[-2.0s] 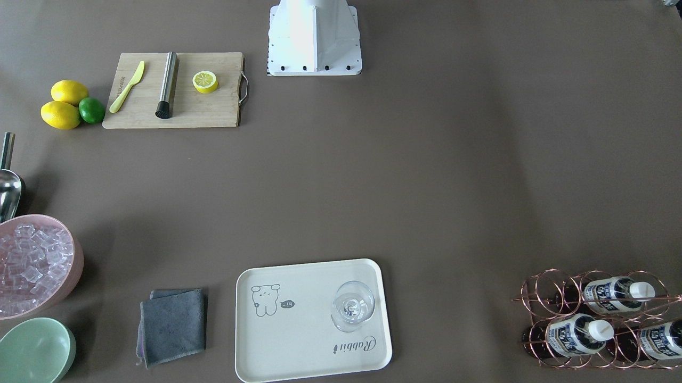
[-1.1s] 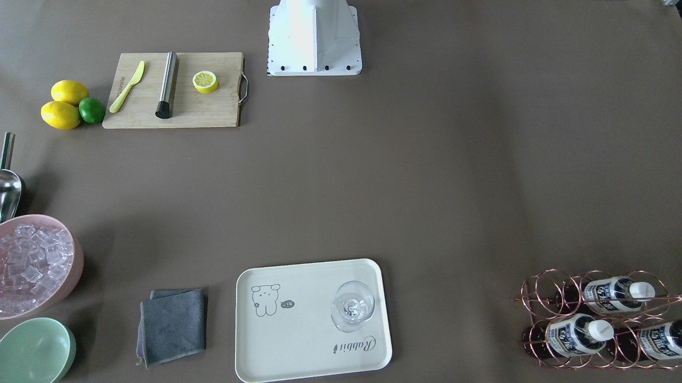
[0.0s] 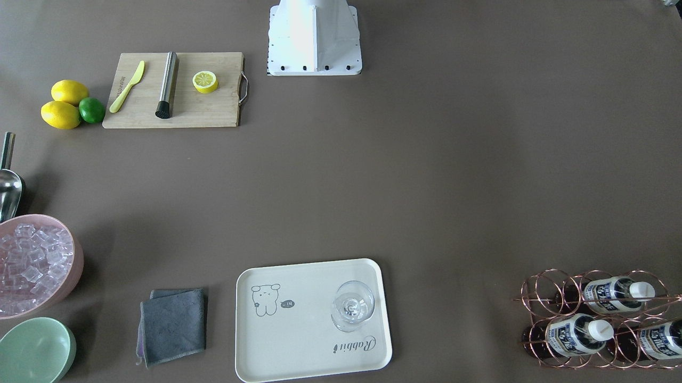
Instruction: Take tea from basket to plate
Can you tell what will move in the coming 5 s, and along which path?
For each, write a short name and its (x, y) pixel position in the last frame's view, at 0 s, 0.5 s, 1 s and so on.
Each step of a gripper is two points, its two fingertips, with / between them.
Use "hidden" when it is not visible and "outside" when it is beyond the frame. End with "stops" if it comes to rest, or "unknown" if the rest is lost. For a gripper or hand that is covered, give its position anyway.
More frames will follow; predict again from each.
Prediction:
copper wire basket: (610, 318) (610, 318) (610, 318) (610, 318) (610, 318) (610, 318) (610, 318) (610, 318) (611, 313) (610, 303) (597, 263)
white-capped tea bottle: (566, 337) (566, 337) (566, 337) (566, 337) (566, 337) (566, 337) (566, 337) (566, 337) (572, 338) (575, 332) (557, 291)
white-capped tea bottle: (604, 296) (604, 296) (604, 296) (604, 296) (604, 296) (604, 296) (604, 296) (604, 296) (609, 291) (612, 281) (596, 240)
white-capped tea bottle: (654, 342) (654, 342) (654, 342) (654, 342) (654, 342) (654, 342) (654, 342) (654, 341) (658, 338) (660, 330) (648, 292)

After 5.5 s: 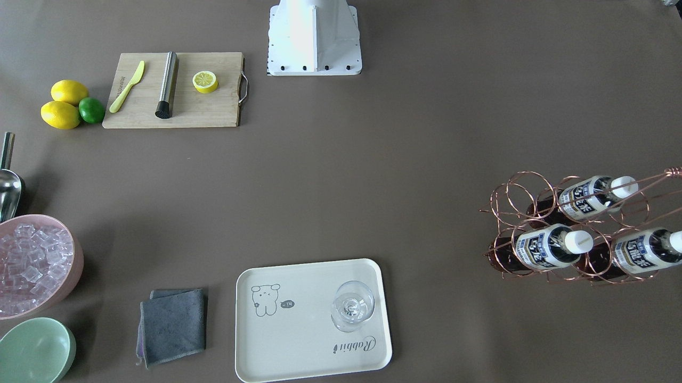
copper wire basket: (584, 222) (593, 182) (534, 161) (438, 149) (378, 139) (366, 138) (356, 135) (348, 131) (340, 128) (332, 126) (324, 124)
white-capped tea bottle: (539, 249) (554, 212) (495, 190) (396, 176) (339, 165) (327, 164) (317, 161) (309, 156) (300, 151) (292, 148) (285, 145)
white-capped tea bottle: (581, 200) (590, 156) (529, 137) (432, 130) (376, 122) (364, 122) (354, 119) (345, 114) (336, 110) (329, 108) (321, 105)
white-capped tea bottle: (636, 253) (650, 200) (586, 175) (482, 165) (420, 159) (407, 157) (397, 152) (388, 146) (379, 140) (371, 138) (363, 137)
robot's left gripper: outside outside (600, 103)/(592, 93) (465, 95)/(460, 85) (416, 88)/(413, 78) (392, 85)/(389, 76) (378, 87)/(376, 78) (364, 82)/(362, 73) (339, 74)/(337, 65) (328, 74)/(326, 65) (326, 74)/(324, 65)

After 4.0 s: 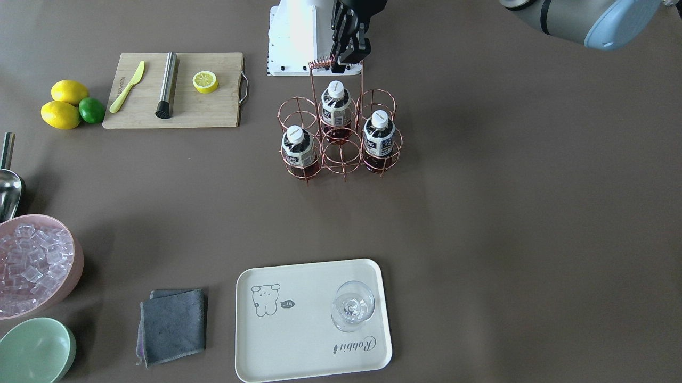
copper wire basket: (340, 128) (332, 126) (324, 124) (317, 122) stops
white-capped tea bottle: (299, 151) (292, 148) (284, 145) (277, 141) (277, 141) (277, 141) (277, 141) (277, 141) (278, 142) (279, 144) (273, 147)
white-capped tea bottle: (336, 110) (328, 107) (321, 105) (313, 103) stops
white-capped tea bottle: (378, 139) (370, 138) (362, 136) (355, 135) stops
robot's right gripper: outside outside outside (62, 146)/(24, 138) (196, 151)/(159, 133) (261, 148)/(223, 128) (283, 136)/(251, 122) (287, 132)/(260, 121) (284, 129)/(270, 123) (286, 125)/(272, 119) (281, 111)/(265, 104)

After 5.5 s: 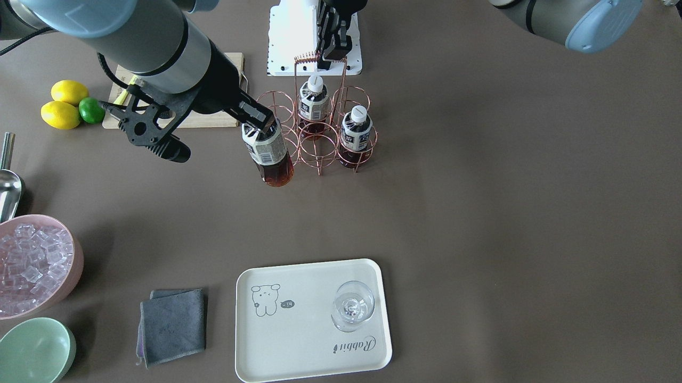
copper wire basket: (317, 122) (340, 134) (363, 145) (390, 157) (474, 172) (529, 210) (573, 259) (592, 284) (604, 302) (606, 305) (608, 308)
white-capped tea bottle: (266, 150) (262, 203) (257, 256) (253, 306) (271, 307) stops
white-capped tea bottle: (313, 104) (336, 115) (358, 126) (383, 137) (467, 148) (523, 184) (568, 231) (592, 257) (608, 275) (609, 279) (611, 283)
white-capped tea bottle: (355, 135) (383, 146) (410, 157) (441, 167) (527, 177) (585, 219) (629, 274) (648, 304) (658, 324) (658, 328) (658, 331)
robot's left gripper: (323, 69)/(321, 60) (328, 64)/(326, 55) (351, 64)/(347, 55) (441, 82)/(434, 72) (568, 99)/(556, 90) (641, 133)/(627, 123) outside/(679, 199) outside outside outside outside
robot's right gripper: (269, 127)/(253, 118) (243, 207)/(226, 197) (227, 271)/(210, 261) (251, 296)/(233, 288) (278, 292)/(260, 286) (285, 290)/(262, 283) (302, 288)/(253, 274) (315, 240)/(265, 228) (242, 190)/(193, 184) (118, 148)/(69, 150) (2, 115)/outside

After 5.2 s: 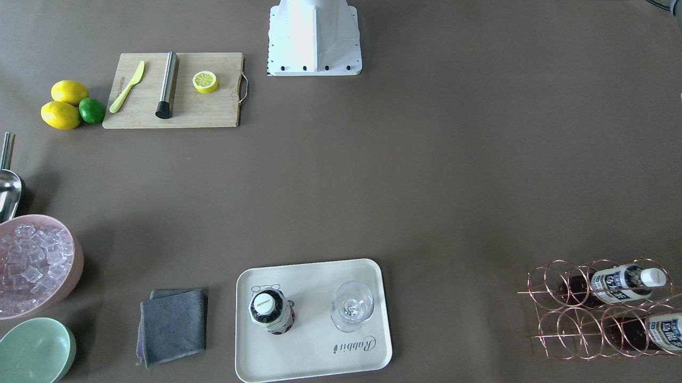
white-capped tea bottle: (612, 285) (610, 286) (608, 285) (605, 282) (601, 279) stops
robot's left gripper: outside outside outside outside outside outside outside/(672, 165) outside/(640, 148) outside/(648, 147) outside/(666, 140) outside

